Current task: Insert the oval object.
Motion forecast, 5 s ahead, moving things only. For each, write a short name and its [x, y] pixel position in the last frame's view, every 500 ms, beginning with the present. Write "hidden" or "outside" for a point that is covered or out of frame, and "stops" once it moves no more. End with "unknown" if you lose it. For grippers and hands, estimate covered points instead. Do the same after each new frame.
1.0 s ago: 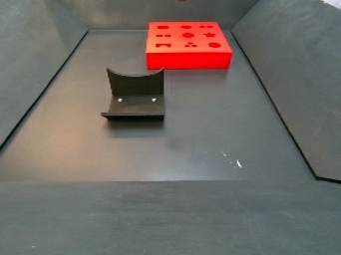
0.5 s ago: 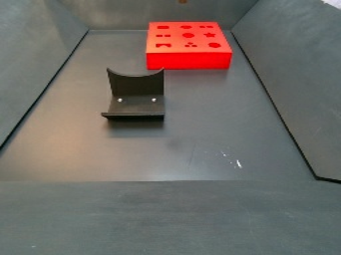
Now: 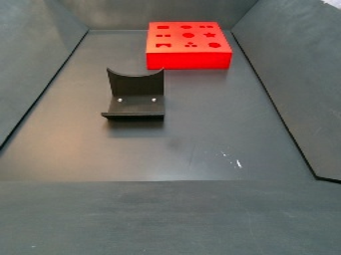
brown oval peg: hidden hidden hidden hidden hidden [169, 4] [175, 4] [180, 5] [183, 6] [186, 8] [188, 10]

